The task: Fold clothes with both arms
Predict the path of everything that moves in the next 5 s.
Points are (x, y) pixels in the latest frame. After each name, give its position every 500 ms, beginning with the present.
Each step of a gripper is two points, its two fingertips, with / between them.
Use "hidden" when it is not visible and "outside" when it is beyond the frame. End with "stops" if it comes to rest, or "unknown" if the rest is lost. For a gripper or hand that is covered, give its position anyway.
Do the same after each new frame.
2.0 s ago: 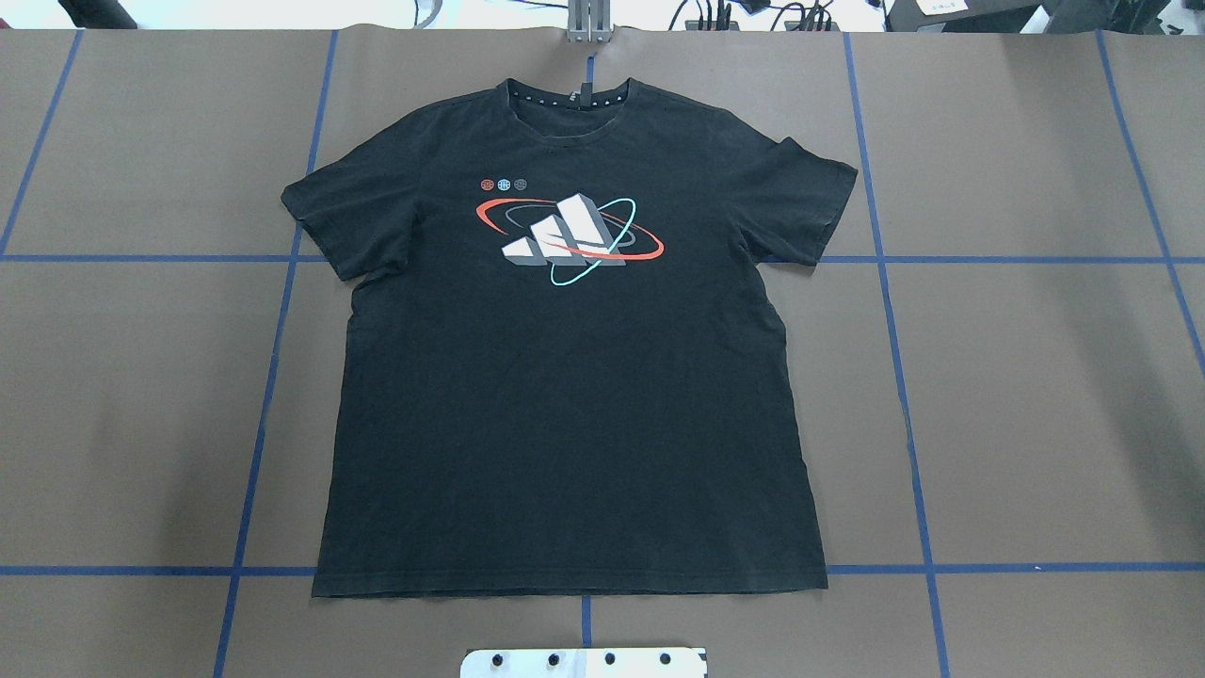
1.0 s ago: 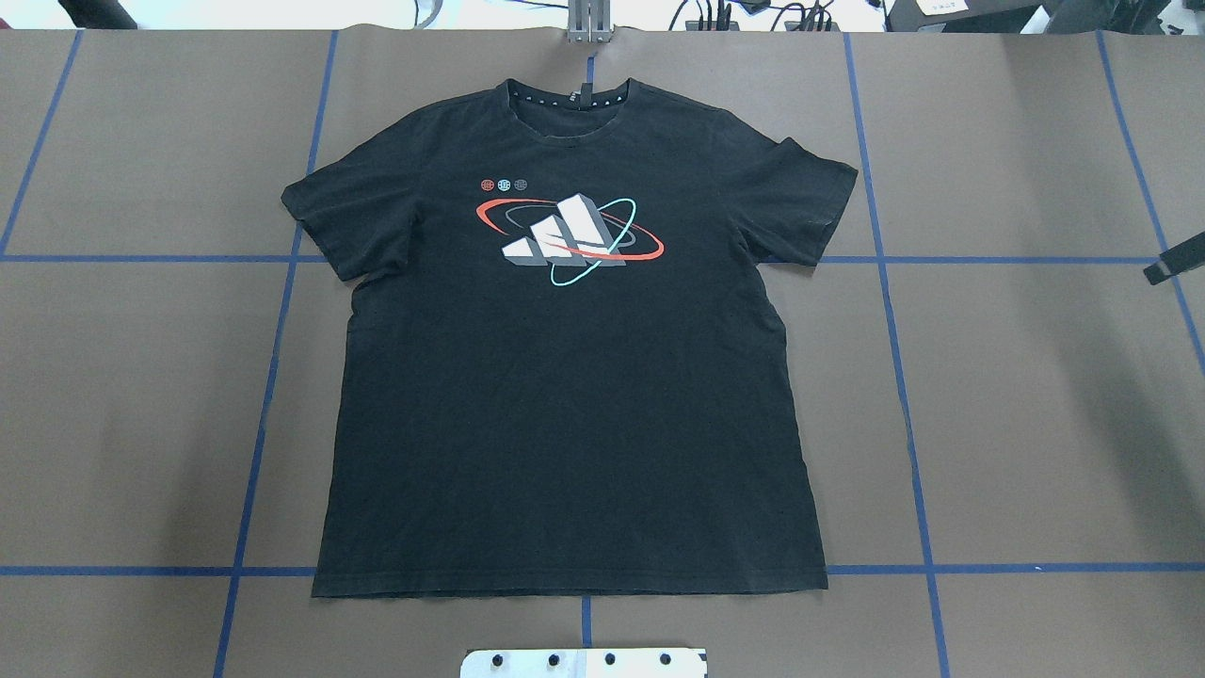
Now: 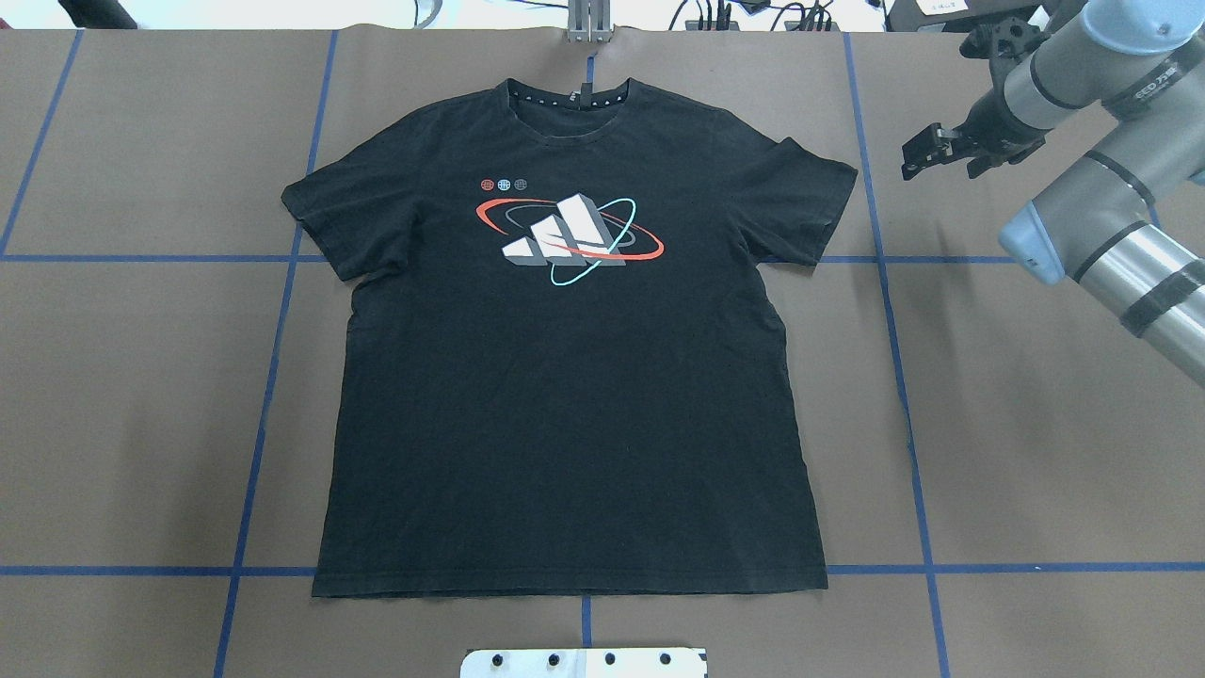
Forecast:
robot's left gripper: outside outside outside outside outside outside outside outside outside outside (37, 125)/(94, 139)
robot's right gripper: (910, 175)/(971, 173) (874, 160)/(930, 164) (837, 168)/(889, 173) (830, 165)/(876, 169) (837, 169)/(877, 172) (840, 171)/(870, 173) (844, 165)/(844, 165) (752, 151)/(753, 152) (670, 159)/(670, 159) (653, 160)/(663, 165) (625, 158)/(676, 183)

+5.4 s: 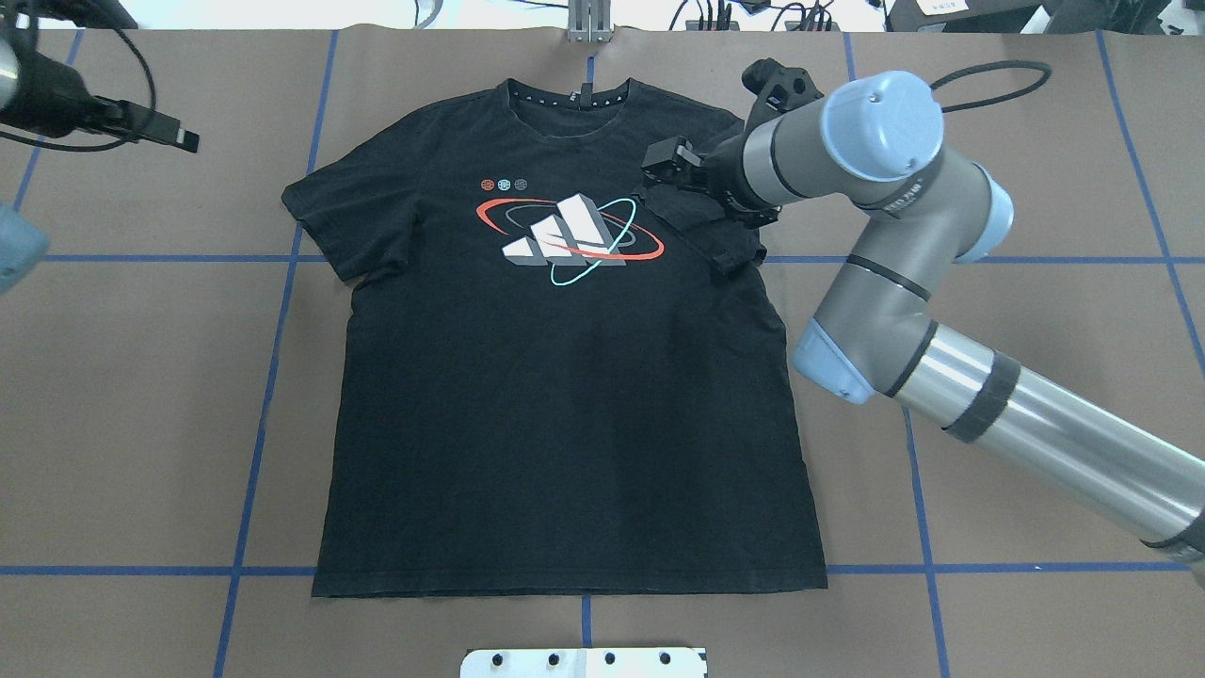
robot's left gripper: (157, 139)/(211, 149) (235, 168)/(279, 177) (259, 186)/(293, 190) (267, 191)/(294, 195) (273, 195)/(298, 198) (278, 196)/(298, 199) (287, 198)/(292, 198) (316, 180)/(317, 180) (386, 165)/(387, 165) (439, 165)/(440, 165) (437, 176)/(468, 168)
robot's right gripper: (661, 188)/(720, 219) (691, 205)/(750, 237) (691, 207)/(750, 239) (691, 208)/(750, 240) (692, 209)/(751, 241) (692, 209)/(751, 241) (692, 209)/(751, 241) (694, 210)/(753, 241) stops

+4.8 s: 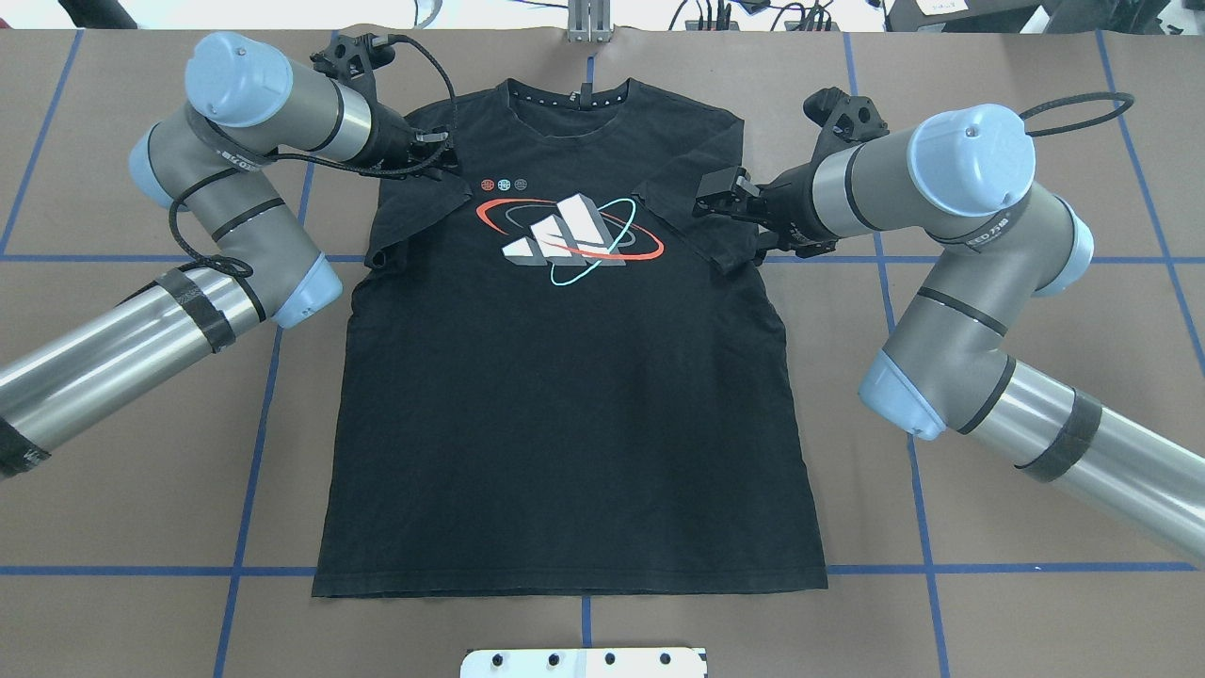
robot's left gripper: (445, 173)/(454, 171) (429, 190)/(470, 180) (395, 228)/(438, 218) (391, 232)/(435, 217) (388, 227)/(433, 211) (383, 222)/(427, 207) (375, 223)/(420, 208) stops
robot's right gripper: (702, 211)/(760, 242) (713, 217)/(771, 251) (758, 317)/(816, 349) (811, 421)/(866, 465) (800, 514)/(856, 560) (802, 560)/(855, 601) (809, 570)/(853, 602) (809, 570)/(850, 601) (809, 572)/(849, 601) (814, 575)/(841, 595) (825, 580)/(828, 582)

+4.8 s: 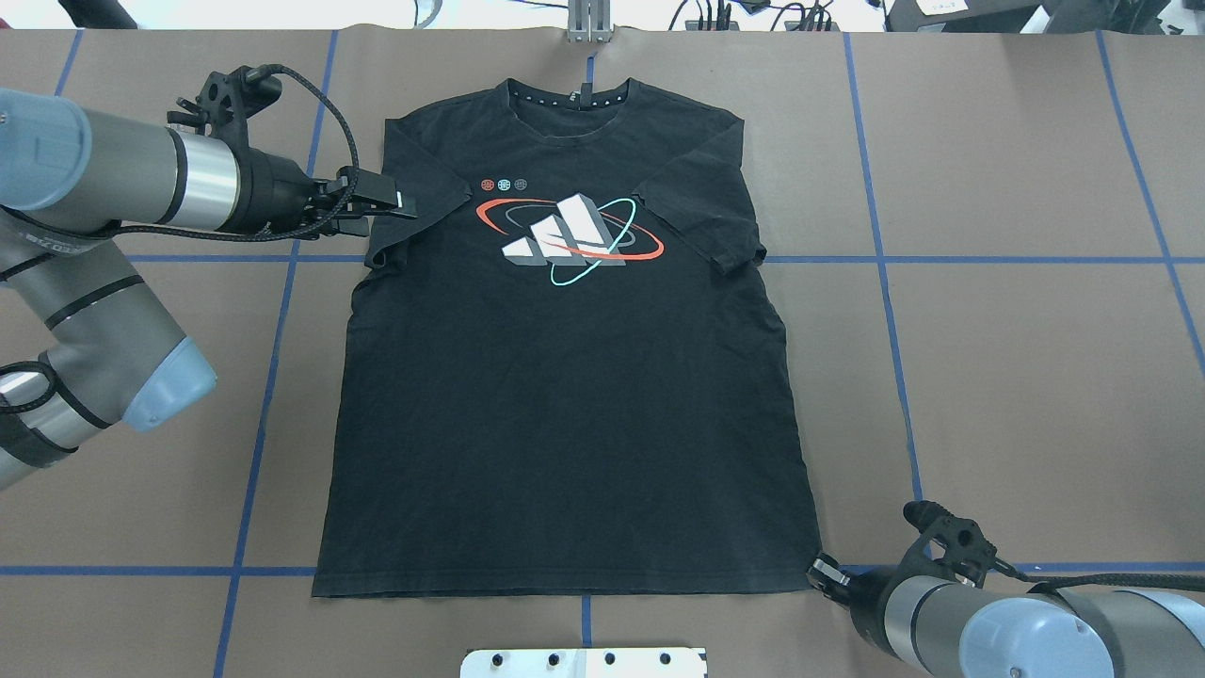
black printed T-shirt: (569, 352) (570, 354) (582, 366) (597, 389) stops
robot's left gripper: (370, 227)/(415, 212) (372, 226)/(416, 210) (395, 283)/(443, 263) (364, 432)/(420, 411) (332, 559)/(388, 531) (318, 625)/(365, 592) (309, 642)/(356, 609) (314, 646)/(353, 620) (322, 642)/(348, 624) stops
robot's right gripper: (819, 577)/(835, 589) (828, 580)/(828, 580) (864, 605)/(865, 605) (872, 647)/(872, 647) (872, 648)/(872, 648) (876, 644)/(876, 644) stops

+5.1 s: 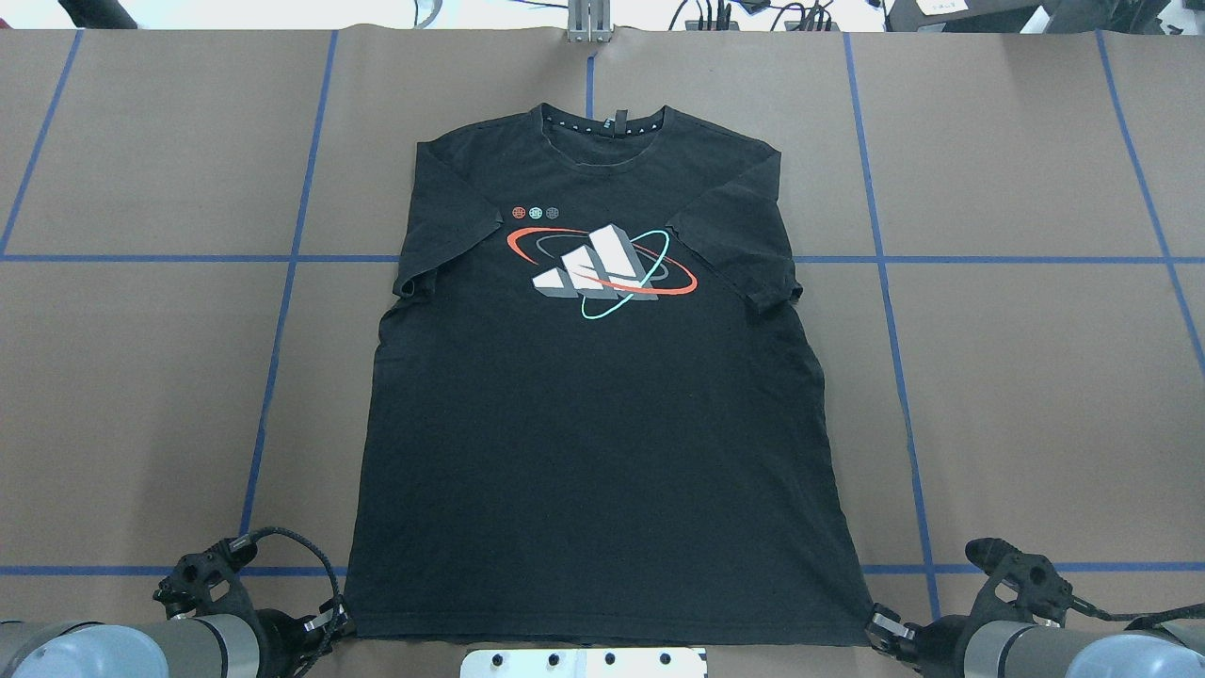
black printed T-shirt: (601, 392) (601, 392) (601, 392) (600, 392) (598, 384) (597, 349) (601, 282) (599, 257) (596, 248) (593, 242) (588, 236)
robot's left gripper: (329, 641)/(351, 626) (332, 640)/(349, 629) (343, 633)/(344, 633) (337, 634)/(337, 634) (307, 576)/(307, 576) (329, 453)/(329, 453) (338, 289)/(339, 289) (312, 203)/(312, 203) (339, 147)/(339, 147) (351, 129)/(352, 129) (357, 121)/(357, 121)
robot's right gripper: (883, 642)/(883, 642) (884, 643)/(884, 643) (885, 643)/(885, 643) (886, 643)/(886, 643) (887, 612)/(887, 612) (901, 502)/(901, 502) (885, 326)/(885, 326) (906, 227)/(906, 227) (868, 178)/(868, 178) (847, 155)/(847, 155) (826, 155)/(826, 155)

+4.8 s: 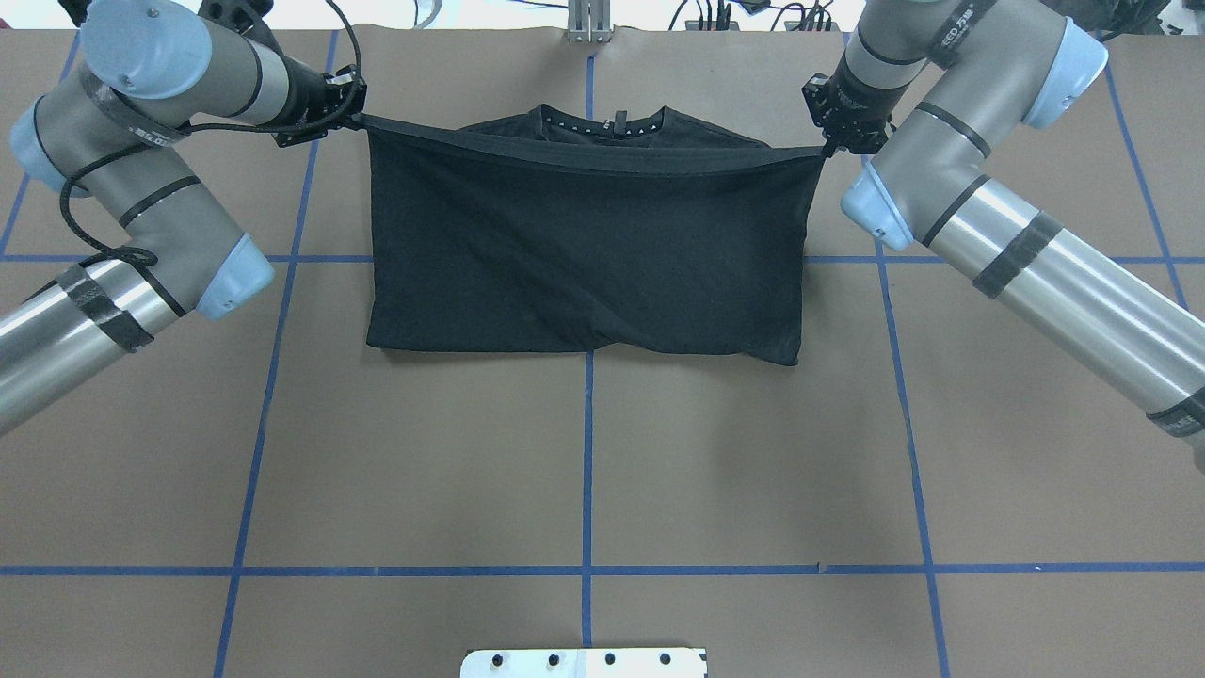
robot's left gripper: (357, 122)/(357, 122) (354, 119)/(354, 119) (347, 120)/(367, 106) (346, 112)/(377, 90) (334, 111)/(366, 89) stops
robot's right gripper: (836, 153)/(836, 153) (820, 158)/(820, 158) (806, 146)/(817, 154) (781, 149)/(818, 183) (783, 243)/(820, 290) (773, 274)/(804, 325) (767, 297)/(797, 346) (770, 307)/(796, 349) (777, 316)/(804, 359) (779, 327)/(799, 359) (787, 341)/(787, 341)

